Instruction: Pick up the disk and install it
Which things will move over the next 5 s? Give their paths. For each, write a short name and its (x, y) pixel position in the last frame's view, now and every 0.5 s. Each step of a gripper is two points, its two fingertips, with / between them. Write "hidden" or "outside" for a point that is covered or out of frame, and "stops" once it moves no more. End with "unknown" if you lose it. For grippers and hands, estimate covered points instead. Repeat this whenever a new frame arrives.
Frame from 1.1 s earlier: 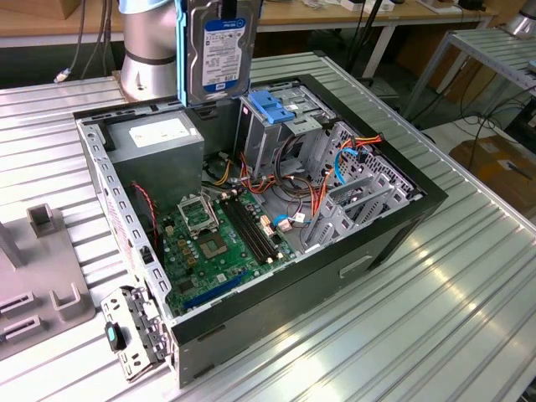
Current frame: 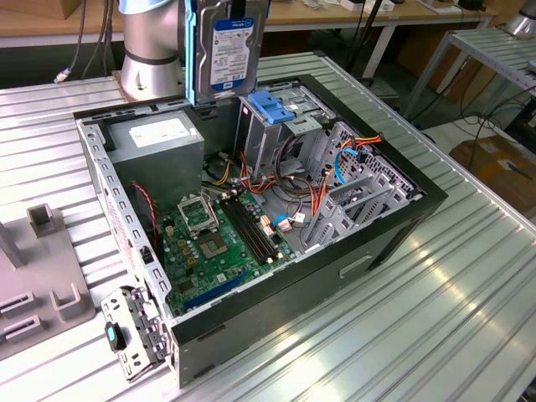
hard disk in blue caddy: (225, 44) (238, 42) (250, 40) (262, 38) (274, 36) (284, 36) (294, 36) (302, 39) (308, 45) (314, 50) (319, 55)
gripper: (225, 8)/(235, 17) (233, 8)/(244, 17) (246, 8)/(257, 16) (261, 7)/(272, 15) (281, 6)/(292, 14) (293, 6)/(303, 13) (299, 6)/(310, 14) (305, 10)/(316, 18) (311, 15)/(323, 23) (317, 19)/(329, 27) (323, 23)/(335, 32)

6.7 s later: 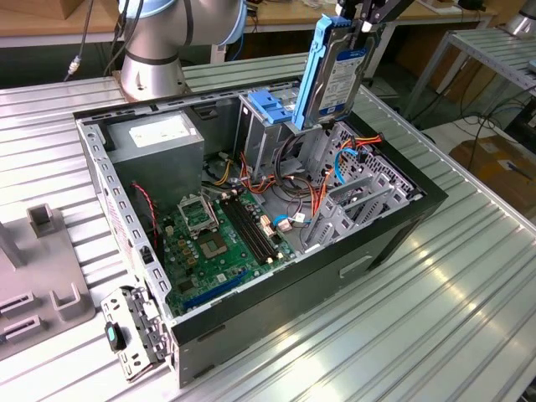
hard disk in blue caddy: (337, 72) (337, 72) (339, 74) (343, 78) (349, 85) (357, 93) (366, 102) (374, 110) (380, 119) (380, 129) (377, 138)
gripper: (343, 37)/(356, 46) (343, 37)/(356, 46) (344, 38)/(357, 47) (350, 42)/(363, 52) (357, 48)/(371, 58) (365, 54)/(380, 64) (376, 62)/(391, 73) (388, 72)/(404, 83) (398, 80)/(415, 92) (398, 90)/(414, 102) (395, 102)/(411, 114)

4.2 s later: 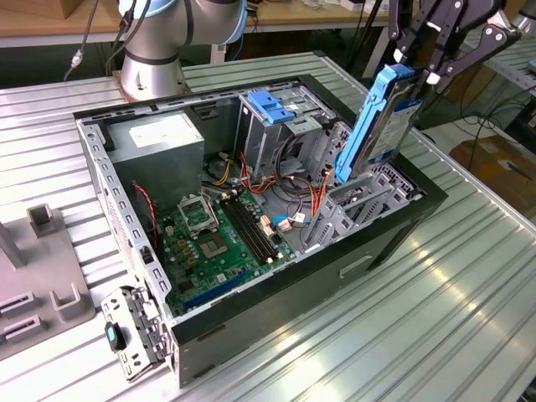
hard disk in blue caddy: (381, 123) (379, 133) (377, 140) (375, 143) (373, 147) (373, 148) (372, 150) (371, 153) (369, 155) (368, 158) (366, 162)
gripper: (399, 84)/(416, 96) (398, 94)/(414, 106) (394, 105)/(410, 116) (394, 106)/(409, 118) (392, 109)/(407, 121) (391, 112)/(406, 124) (391, 112)/(406, 124) (391, 114)/(406, 126) (391, 114)/(406, 126) (389, 118)/(403, 130) (384, 126)/(398, 138)

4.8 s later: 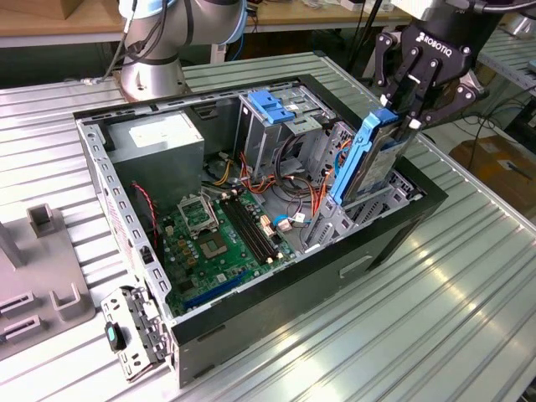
hard disk in blue caddy: (368, 159) (363, 166) (360, 172) (357, 178) (356, 181) (354, 184) (350, 193) (343, 211) stops
gripper: (385, 124)/(400, 135) (381, 131)/(395, 143) (376, 140)/(389, 152) (373, 146)/(386, 158) (370, 151)/(383, 162) (368, 154)/(381, 165) (368, 154)/(381, 166) (366, 152)/(383, 167) (363, 157)/(380, 172) (360, 164)/(375, 179) (360, 164)/(375, 179)

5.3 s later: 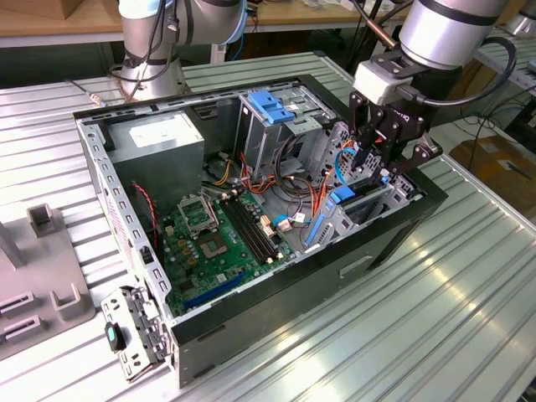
gripper: (360, 164)/(375, 179) (360, 164)/(376, 178) (364, 156)/(381, 171) (366, 153)/(382, 168) (366, 153)/(382, 168) (365, 153)/(382, 168) (365, 152)/(381, 167) (365, 152)/(381, 167) (365, 152)/(381, 167) (368, 149)/(384, 163) (363, 146)/(379, 160)

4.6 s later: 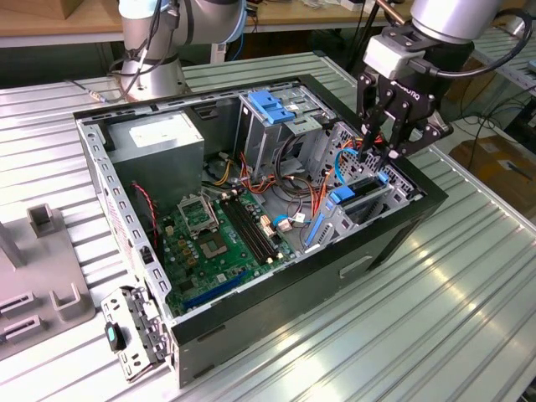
gripper: (367, 148)/(384, 163) (362, 145)/(378, 160) (358, 144)/(373, 158) stops

